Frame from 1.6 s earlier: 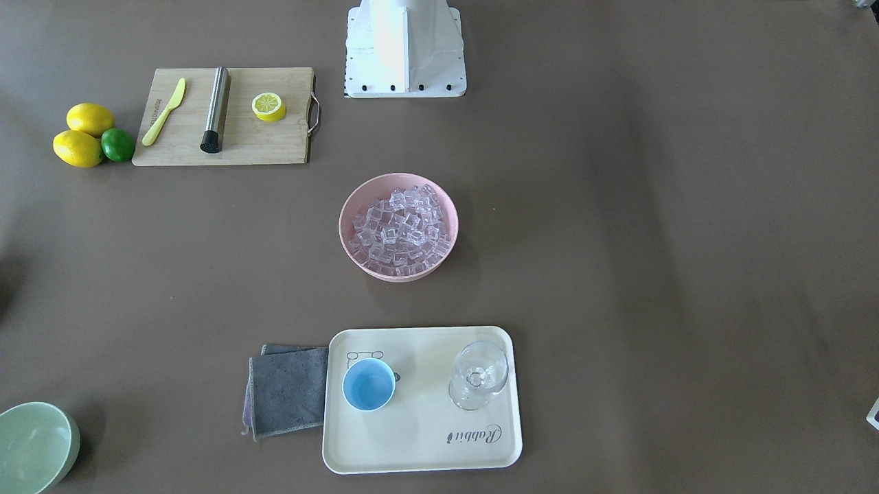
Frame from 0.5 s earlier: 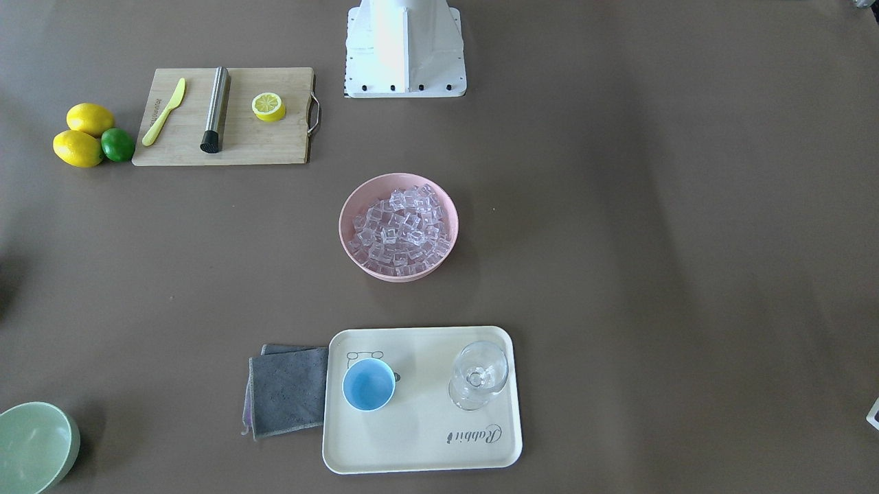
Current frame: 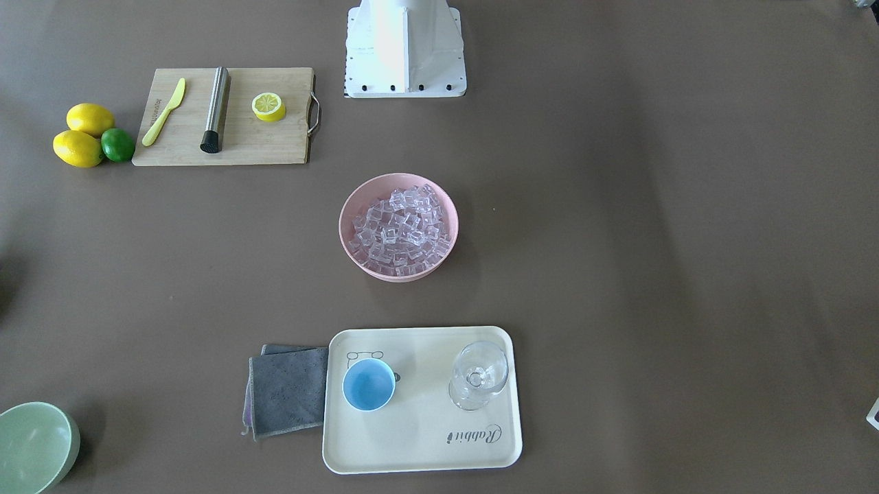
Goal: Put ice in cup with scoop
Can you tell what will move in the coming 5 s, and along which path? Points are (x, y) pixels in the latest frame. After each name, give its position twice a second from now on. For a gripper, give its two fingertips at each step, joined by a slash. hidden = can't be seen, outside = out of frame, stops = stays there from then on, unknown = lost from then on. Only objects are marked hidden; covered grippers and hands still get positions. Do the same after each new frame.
robot's left gripper: outside outside outside outside outside/(857, 178) (830, 211)/(784, 188) (724, 226)/(687, 192) (622, 218)/(600, 176) (598, 220)/(579, 178) (581, 240)/(564, 198) (568, 252)/(554, 211)

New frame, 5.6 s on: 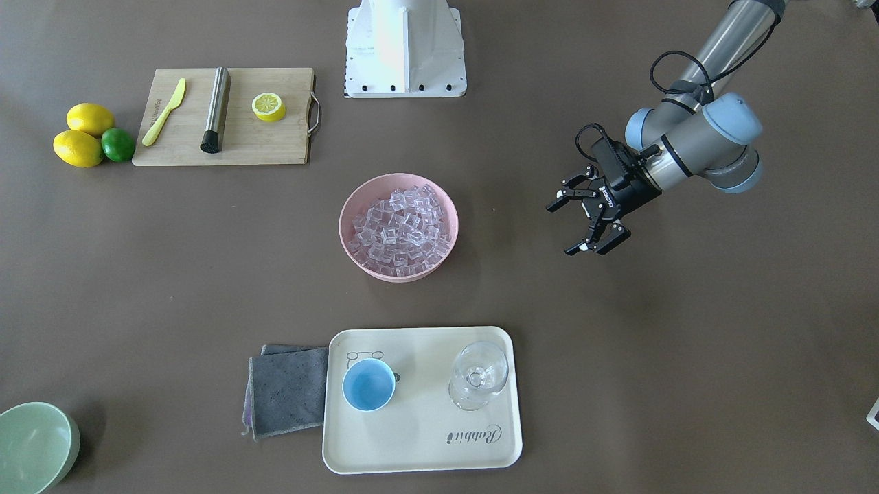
metal scoop: hidden hidden hidden hidden hidden hidden (170, 228) (269, 197) (285, 199) (302, 201) (313, 203)
robot's left gripper: (567, 254)/(548, 214) (545, 249)/(525, 210) (522, 257)/(503, 218) (502, 257)/(483, 217) (481, 252)/(464, 212) (466, 249)/(452, 208) (460, 245)/(447, 204) (458, 246)/(445, 205) stops
robot's right gripper: outside outside outside outside (17, 195)/(3, 202) (125, 207)/(115, 217) (194, 200)/(188, 210) (197, 171)/(191, 183) (207, 161)/(202, 173) (232, 172)/(228, 184) (248, 174)/(244, 186)

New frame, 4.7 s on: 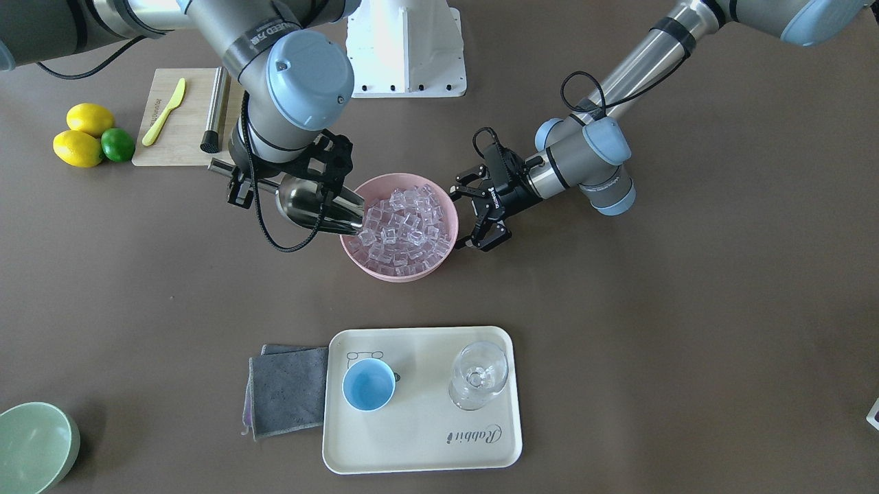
metal scoop: (308, 202) (317, 204) (322, 205) (327, 206) (332, 209) (337, 213) (342, 217) (351, 222) (359, 226) (368, 230) (373, 235)
robot's right gripper: (240, 174)/(235, 186) (252, 176)/(248, 187) (262, 177)/(258, 188) (269, 175)/(265, 187) (272, 180)/(268, 191) (270, 183)/(266, 195) (281, 186)/(277, 198) (292, 190)/(288, 201) (300, 198)/(296, 209) (311, 203)/(307, 214) (316, 208)/(312, 219)

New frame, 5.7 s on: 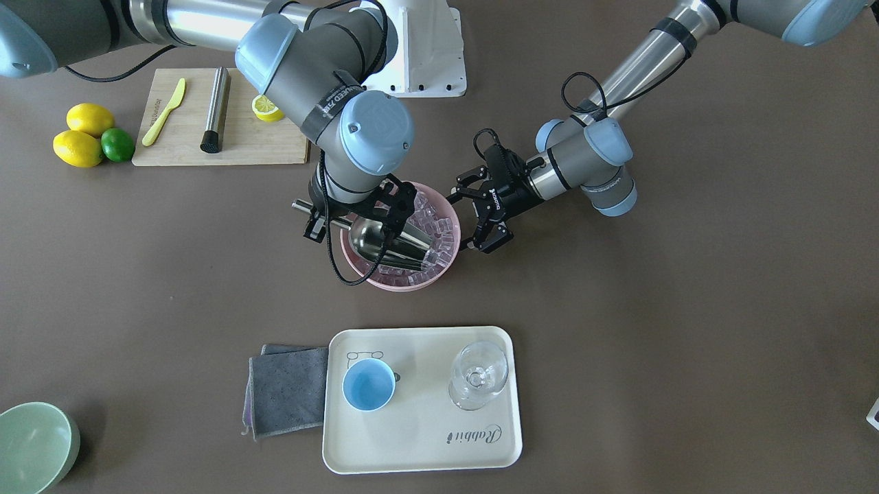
metal scoop: (380, 242) (382, 240) (383, 239) (386, 240) (389, 237) (394, 230) (398, 223) (402, 217) (407, 212) (408, 210) (390, 227)
robot's right gripper: (320, 213)/(315, 223) (321, 211)/(316, 221) (320, 209)/(315, 218) (325, 212)/(320, 222) (333, 214)/(328, 224) (339, 208)/(333, 218) (339, 195)/(333, 205) (350, 187)/(344, 197) (361, 189)/(353, 199) (359, 193)/(351, 203) (342, 201)/(333, 210)

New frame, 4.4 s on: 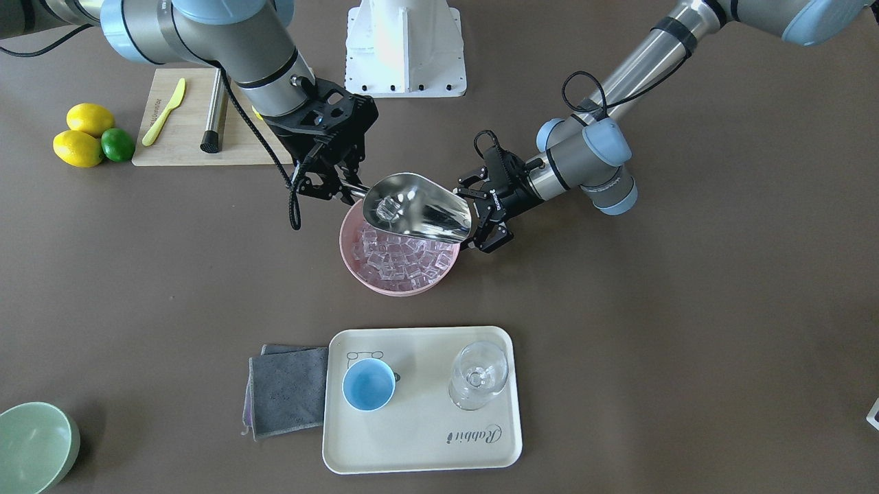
metal scoop: (411, 207) (394, 224) (370, 238) (328, 277) (303, 304) (305, 302) (305, 302) (308, 306) (312, 311) (238, 315) (132, 317)
robot's right gripper: (360, 193)/(352, 203) (347, 200)/(338, 210) (307, 213)/(297, 222) (262, 244)/(251, 253) (258, 243)/(247, 252) (253, 234)/(241, 243) (251, 236)/(239, 245) (249, 239)/(236, 248) (252, 240)/(239, 250) (234, 230)/(222, 240) (156, 208)/(142, 215)

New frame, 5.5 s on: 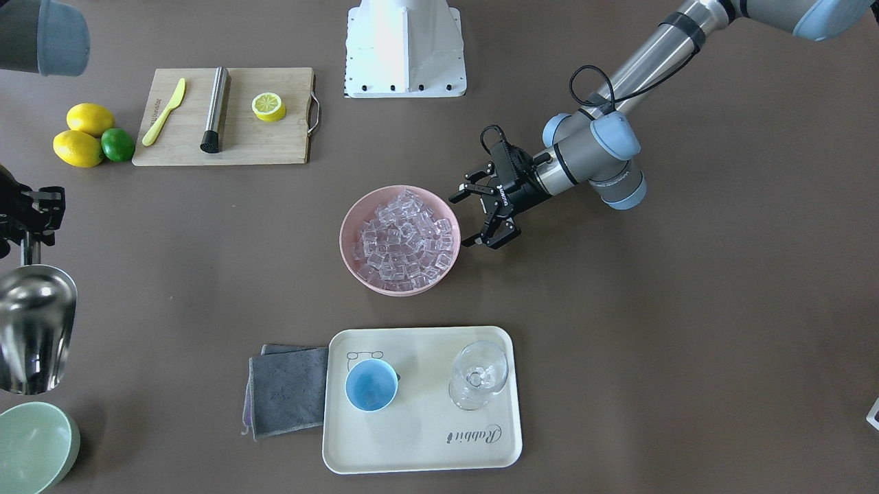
metal scoop: (32, 320) (17, 312) (51, 299) (110, 286) (129, 276) (138, 268) (146, 261) stops
robot's left gripper: (462, 248)/(449, 208) (496, 252)/(480, 209) (562, 254)/(538, 211) (647, 253)/(609, 218) (712, 254)/(670, 226) (790, 236)/(751, 216) (858, 209)/(825, 208) outside/(856, 186) outside/(877, 160) outside outside
robot's right gripper: (53, 238)/(36, 241) (49, 232)/(34, 232) (90, 243)/(78, 242) (159, 230)/(149, 230) (172, 218)/(163, 217) (175, 208)/(166, 207) (185, 208)/(168, 207) (189, 196)/(148, 194) (119, 198)/(73, 198) outside outside

